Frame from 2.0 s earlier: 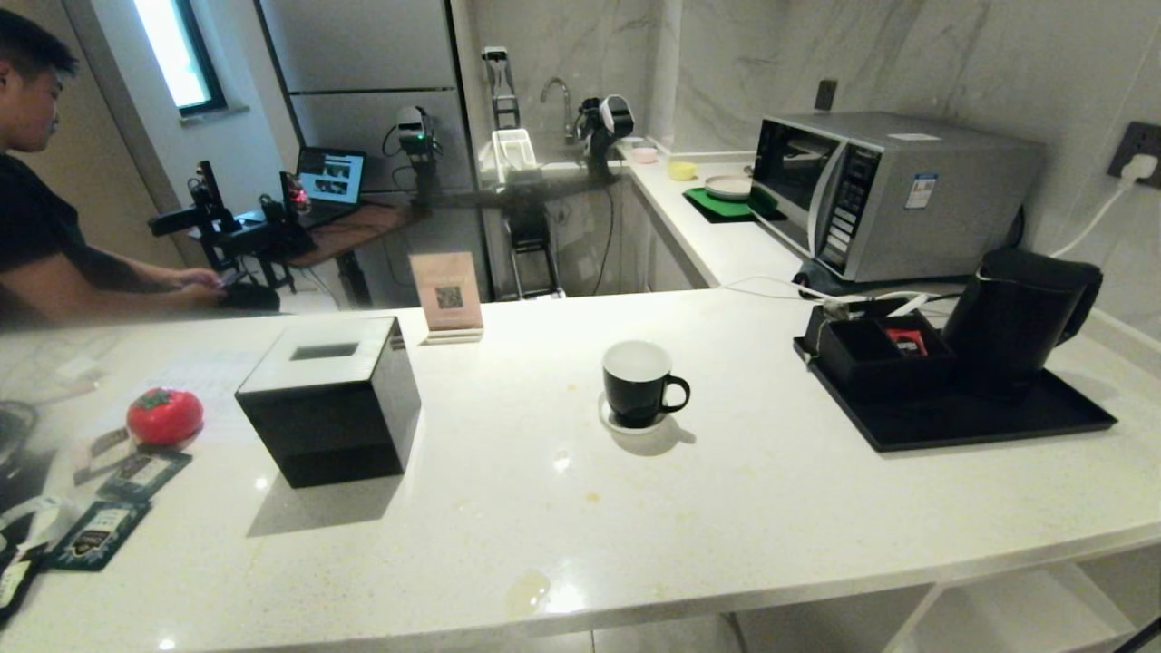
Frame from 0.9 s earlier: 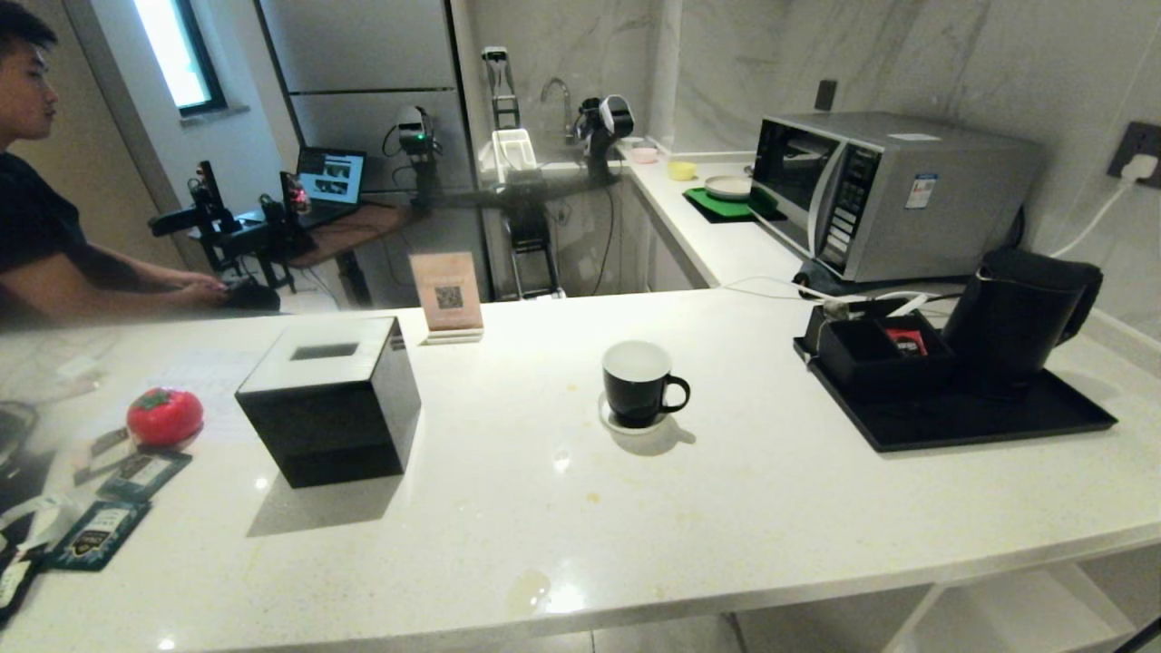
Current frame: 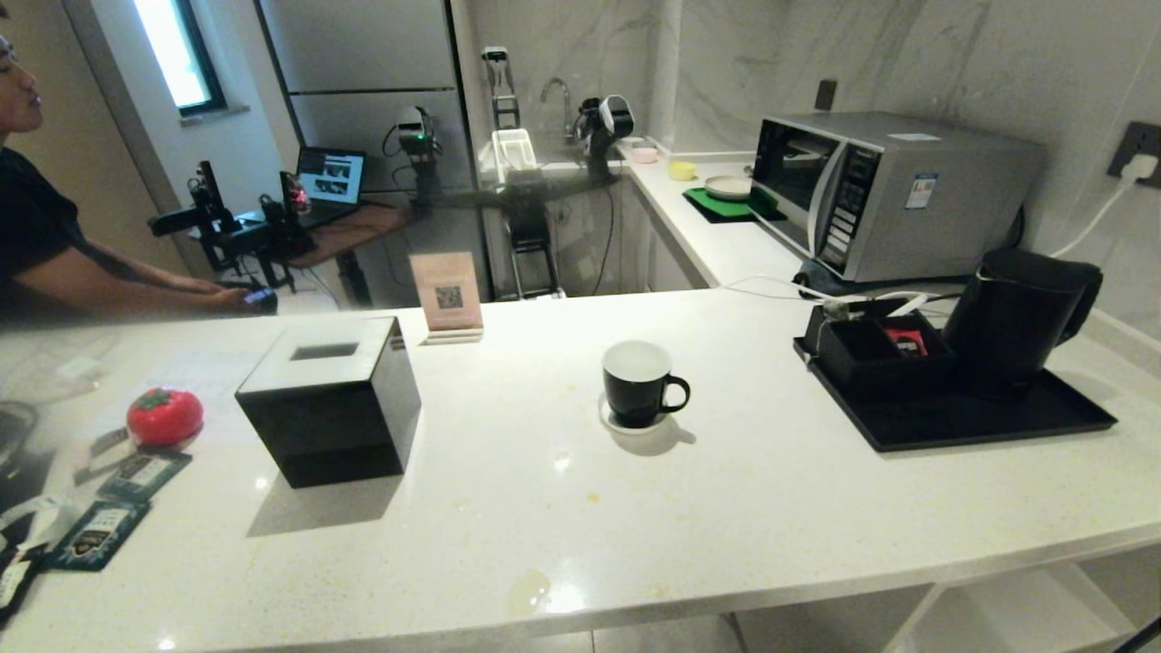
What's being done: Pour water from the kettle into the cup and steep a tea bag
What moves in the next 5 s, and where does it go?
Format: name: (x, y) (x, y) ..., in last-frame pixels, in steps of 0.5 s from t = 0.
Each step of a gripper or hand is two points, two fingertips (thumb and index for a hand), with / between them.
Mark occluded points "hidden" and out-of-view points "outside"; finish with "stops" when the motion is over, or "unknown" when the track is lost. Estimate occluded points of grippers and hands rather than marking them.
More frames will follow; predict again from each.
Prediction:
black electric kettle: (1016, 321) (1011, 323) (950, 321) (887, 321) (837, 321) stops
hand on the right: (249, 292)/(259, 301) (264, 299)/(275, 305) (236, 302)/(249, 308) (192, 305)/(203, 310) outside outside outside outside outside outside outside
hand on the left: (214, 283)/(225, 290) (158, 266)/(165, 280) (138, 271)/(146, 282) (109, 270)/(115, 283) (87, 267)/(94, 278) (84, 267)/(93, 277) (82, 267)/(92, 276) (73, 267)/(82, 276) (73, 267)/(82, 276) outside outside

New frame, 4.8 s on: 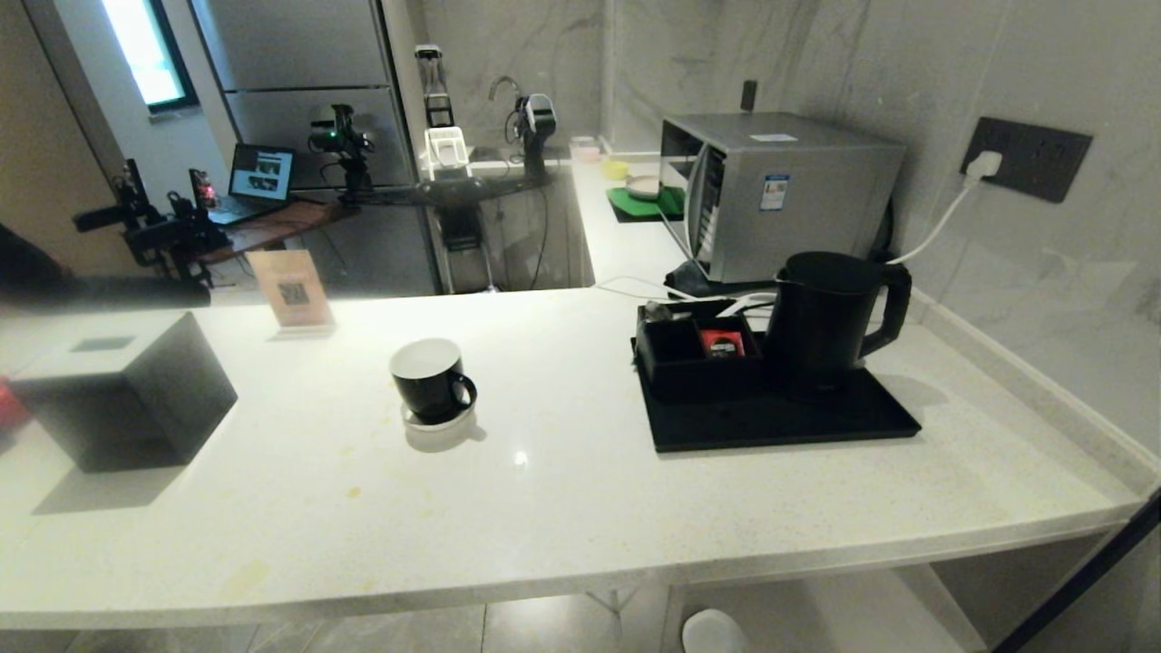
robot's right gripper: outside outside outside (1122, 351)/(1125, 351) (984, 353)/(991, 352) (919, 368)/(975, 369) (892, 339)/(962, 341) (898, 324)/(974, 327) (891, 313)/(967, 315) (894, 302)/(972, 308) (883, 294)/(958, 299)

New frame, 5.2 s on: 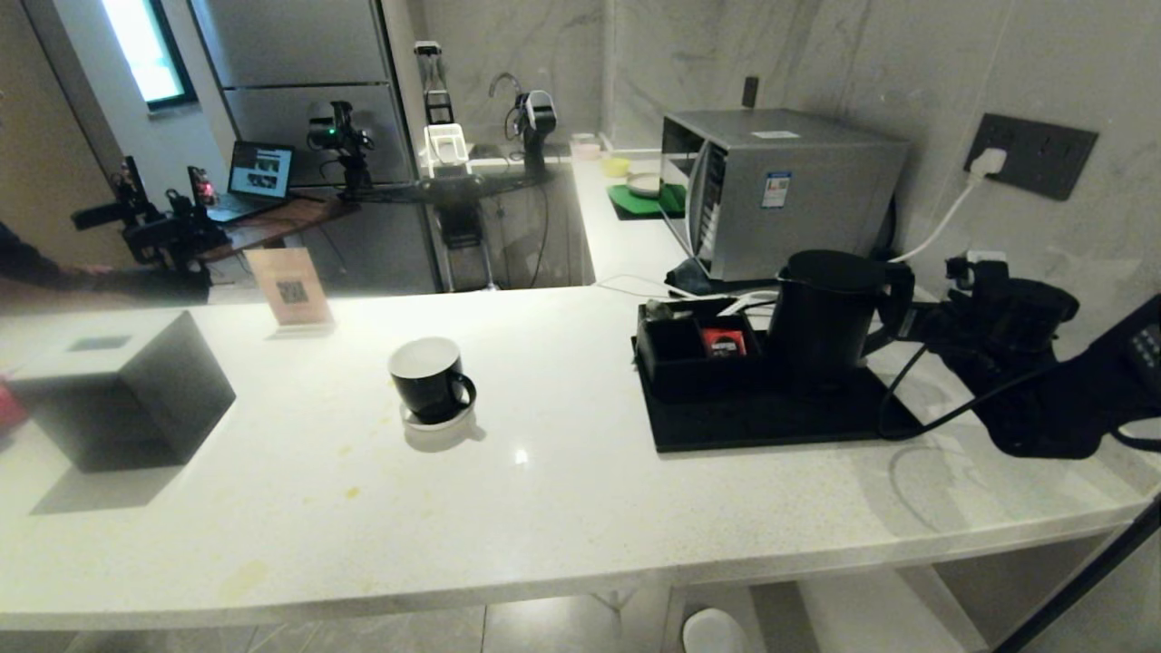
black electric kettle: (831, 321) (829, 319) (830, 318) (832, 317) (832, 314) (833, 312) (839, 316) (848, 317) (855, 325) (870, 340) (876, 341)
hand on the right: outside outside outside outside outside outside (205, 188)/(220, 197) (205, 181)/(221, 190) (206, 178)/(222, 187) (212, 183)/(225, 190) (207, 163)/(219, 172)
hand on the left: (98, 268)/(111, 272) (109, 272)/(123, 276) (110, 272)/(125, 276) (111, 272)/(127, 276) (113, 272)/(129, 276) outside outside outside outside (134, 203)/(149, 205) (140, 213)/(154, 218)
robot's right gripper: (876, 290)/(951, 295) (869, 286)/(942, 290) (870, 283)/(938, 288) (892, 281)/(915, 282) (894, 274)/(909, 275) (897, 275)/(913, 276) (906, 279)/(922, 280) (917, 280)/(934, 282) (931, 283)/(948, 285) (949, 295)/(968, 297) (959, 297)/(979, 299)

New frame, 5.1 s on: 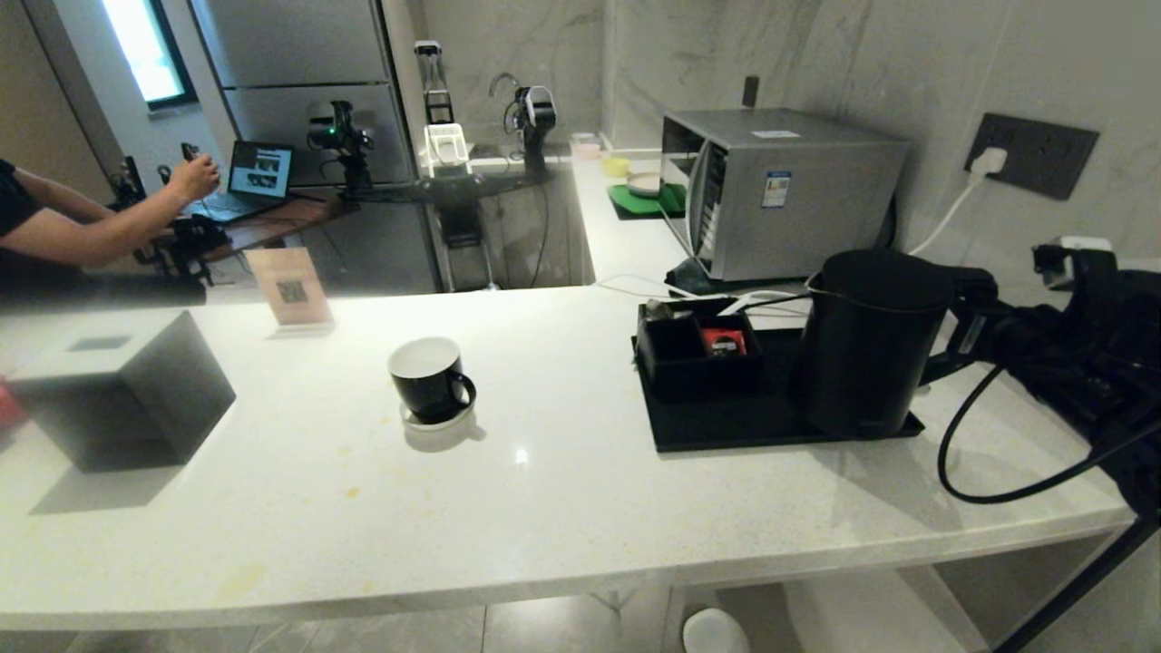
hand on the right: (205, 158)/(218, 167) (219, 131)/(222, 122) (239, 132)/(247, 122) (262, 141)/(277, 134) (274, 142)/(291, 133) (282, 144)/(298, 135) (291, 149)/(307, 141) (300, 152)/(315, 146) (312, 150)/(327, 143) (324, 150)/(339, 143) (343, 154)/(356, 146)
hand on the left: (142, 216)/(156, 221) (170, 220)/(186, 221) outside outside outside outside outside outside outside outside outside

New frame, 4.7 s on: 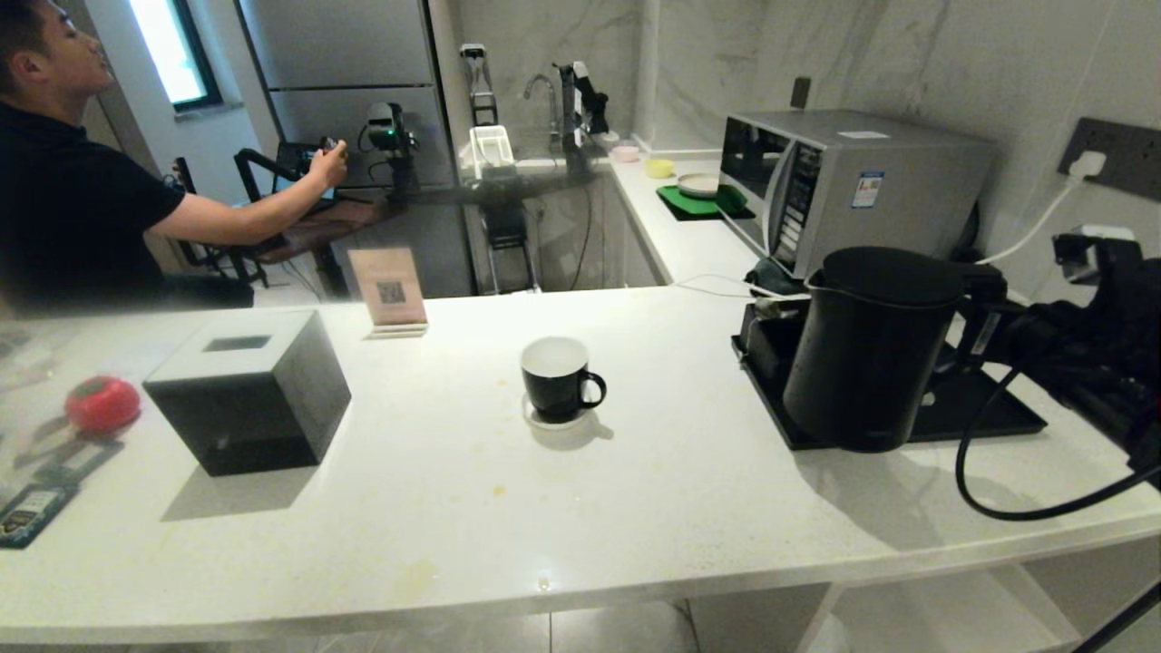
black electric kettle: (876, 346) (877, 346) (879, 345) (880, 343) (875, 342) (871, 342) (867, 342) (864, 343) (853, 329) (840, 328) (834, 329)
hand on the right: (328, 151)/(343, 143) (357, 157)/(368, 149) (384, 165)/(393, 156) (407, 172)/(416, 163) (409, 172)/(418, 163) (412, 172)/(421, 163) (412, 171)/(421, 162) (404, 167)/(415, 158) (385, 156)/(396, 146) (387, 150)/(400, 140) (399, 156)/(416, 149)
robot's right gripper: (969, 295)/(989, 297) (968, 296)/(988, 298) (968, 296)/(988, 298) (970, 294)/(990, 297) (962, 292)/(982, 295) (959, 290)/(979, 292) (958, 292)/(978, 294) (953, 293)/(973, 295) (939, 271)/(959, 271) (912, 269)/(931, 267) (903, 262)/(922, 259)

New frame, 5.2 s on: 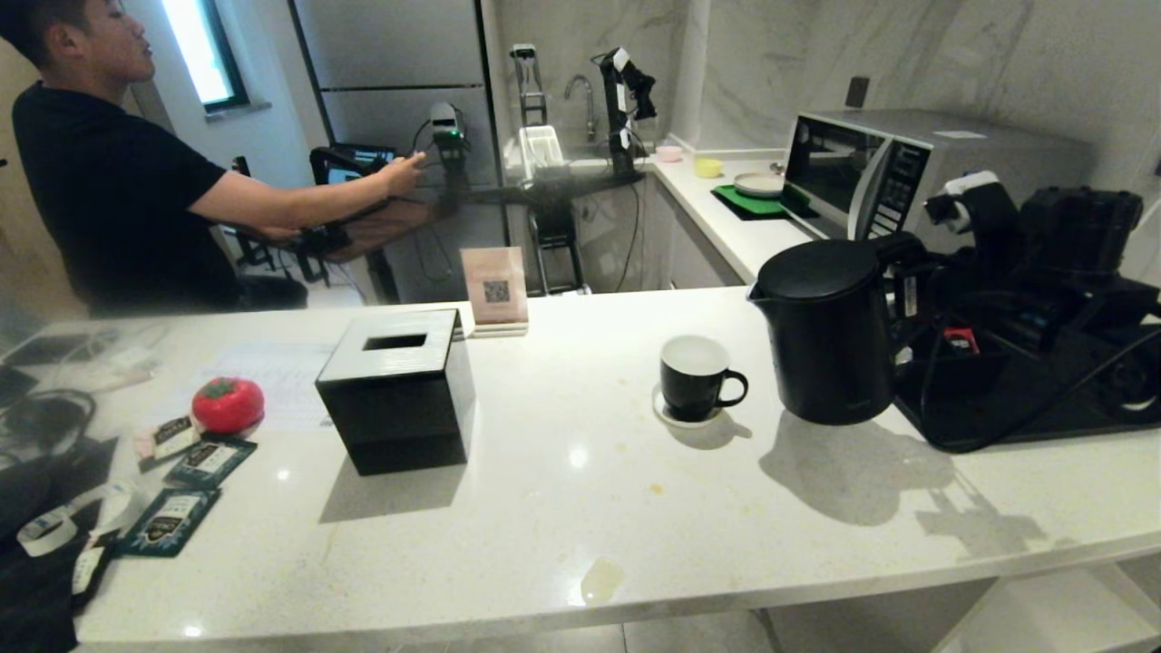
black electric kettle: (833, 328) (823, 326) (814, 323) (811, 317) (809, 317) (805, 315) (794, 312) (791, 314) (791, 306) (788, 300) (782, 298)
hand on the right: (404, 160)/(423, 154) (409, 166)/(428, 163) (413, 174)/(433, 172) (415, 176)/(435, 176) (413, 173)/(432, 172) (402, 164)/(419, 158) (382, 160)/(394, 151) (386, 161)/(397, 152) (392, 167)/(403, 158) (398, 173)/(409, 165) (403, 178)/(414, 170)
robot's right gripper: (899, 258)/(918, 254) (884, 252)/(902, 246) (866, 246)/(884, 238) (859, 238)/(876, 230) (853, 239)/(868, 229) (842, 233)/(857, 221) (824, 231)/(837, 219) (820, 233)/(833, 221) (820, 225)/(832, 211) (811, 215)/(823, 201) (805, 214)/(816, 200)

